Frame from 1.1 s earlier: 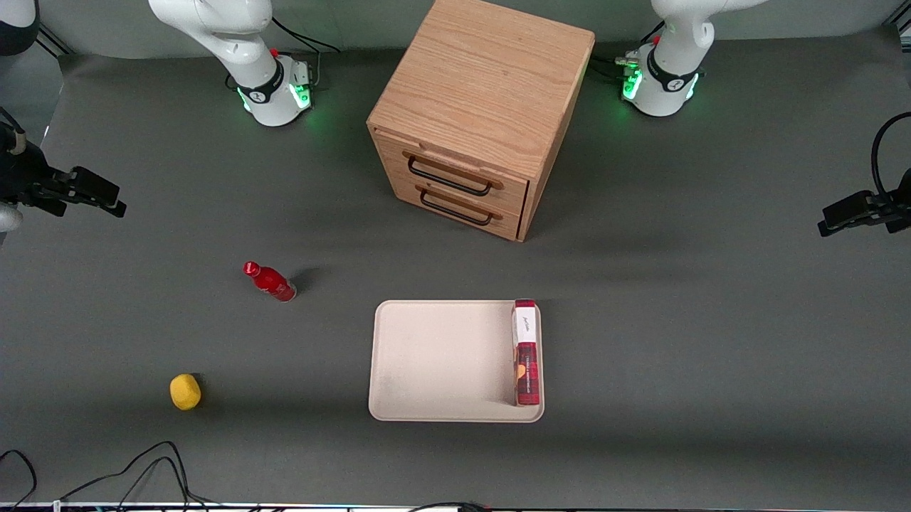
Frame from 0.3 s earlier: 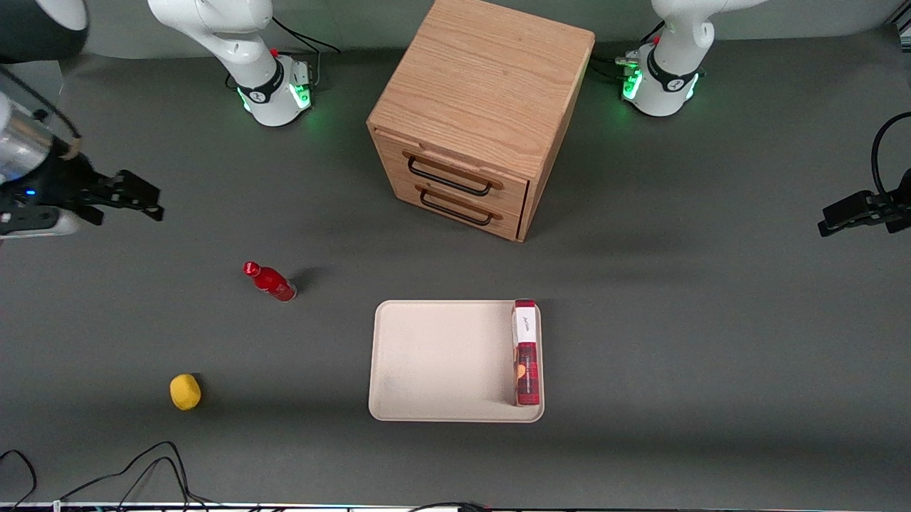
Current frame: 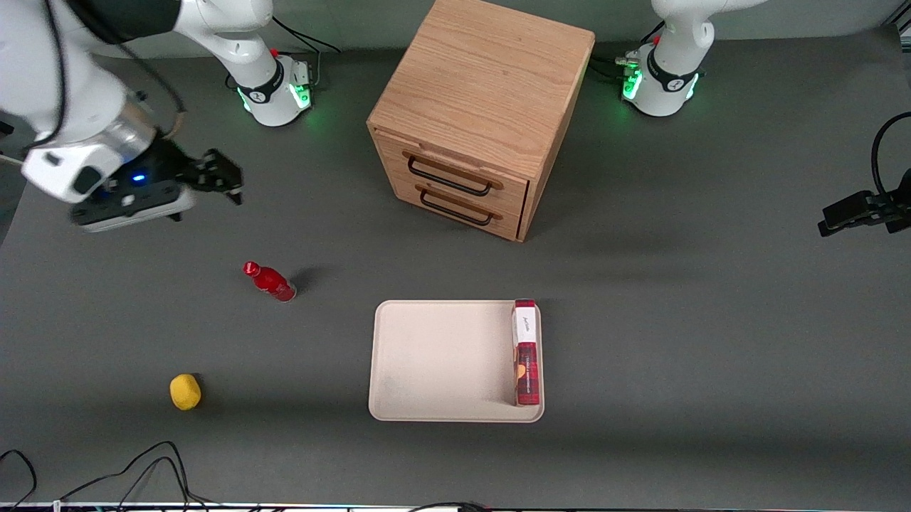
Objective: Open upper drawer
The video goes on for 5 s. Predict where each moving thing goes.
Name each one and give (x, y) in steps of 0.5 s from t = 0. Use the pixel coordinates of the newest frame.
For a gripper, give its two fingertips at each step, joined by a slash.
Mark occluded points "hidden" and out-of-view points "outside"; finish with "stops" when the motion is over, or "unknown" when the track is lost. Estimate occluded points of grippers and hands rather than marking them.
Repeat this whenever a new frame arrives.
upper wooden drawer with black handle: (475, 121) (475, 121) (475, 121) (475, 121) (475, 121) (475, 121) (475, 123) (470, 134) (461, 152) (453, 169) (446, 184)
gripper: (183, 216)/(238, 201) (311, 195)/(358, 165) (401, 185)/(438, 147) (423, 192)/(449, 148) (427, 212)/(445, 169) (433, 219)/(449, 177) (433, 224)/(449, 182) (425, 238)/(441, 196) (413, 257)/(430, 215) (401, 279)/(420, 236) (390, 296)/(410, 254)

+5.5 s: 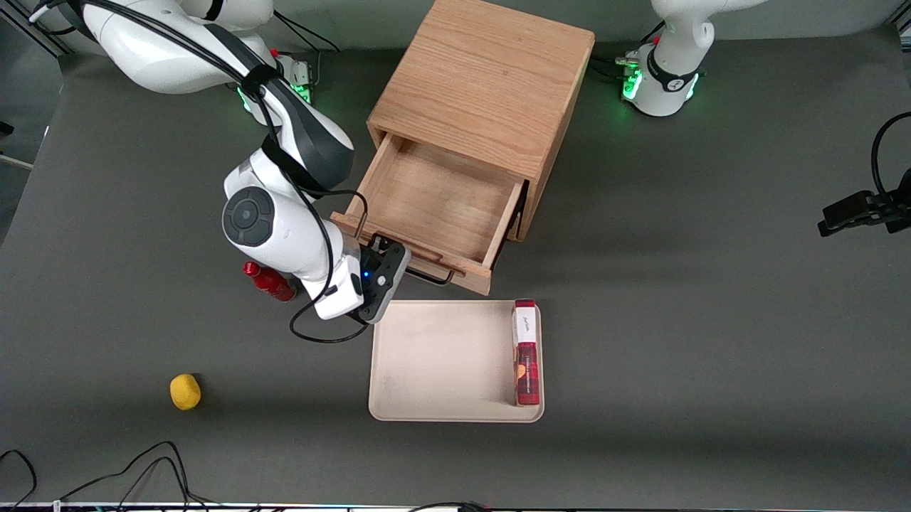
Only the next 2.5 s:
upper wooden drawer with black handle: (438, 201) (435, 207) (431, 216) stops
gripper: (381, 311)/(402, 268) (379, 321)/(400, 278) (373, 328)/(395, 285) (370, 332)/(392, 289) (344, 344)/(374, 299) (205, 310)/(256, 272)

